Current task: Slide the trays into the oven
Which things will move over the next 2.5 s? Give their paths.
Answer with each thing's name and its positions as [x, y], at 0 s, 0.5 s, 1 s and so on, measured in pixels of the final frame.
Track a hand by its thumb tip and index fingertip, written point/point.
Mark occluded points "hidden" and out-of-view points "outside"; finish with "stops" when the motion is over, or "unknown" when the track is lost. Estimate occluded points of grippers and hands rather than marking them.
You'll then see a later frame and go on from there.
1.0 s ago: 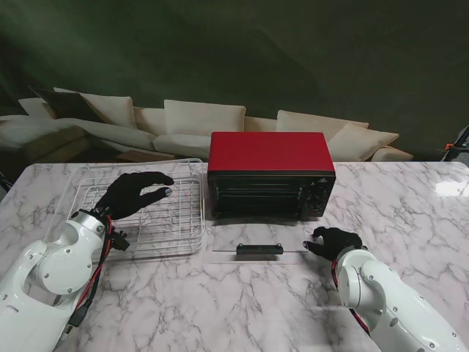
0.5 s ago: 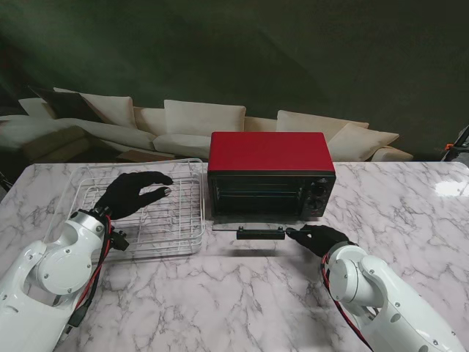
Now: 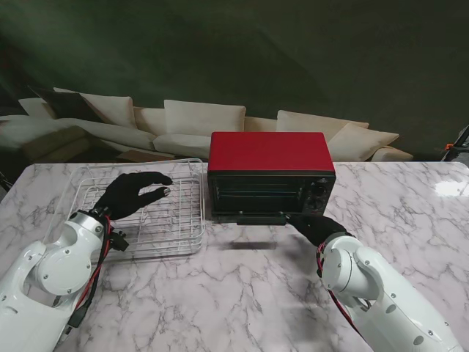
glass oven door with black handle: [259, 218] [259, 205] [258, 197] stops
left robot hand: [169, 191]/[172, 183] [169, 190]/[171, 183] [169, 190]/[171, 182] [166, 188]/[168, 180] [178, 164]/[184, 146] [203, 181]/[208, 159]
right robot hand: [286, 216]/[297, 219] [284, 199]/[297, 206] [286, 193]/[299, 193] [297, 199]/[306, 206] [283, 184]/[287, 176] [256, 186]/[245, 166]

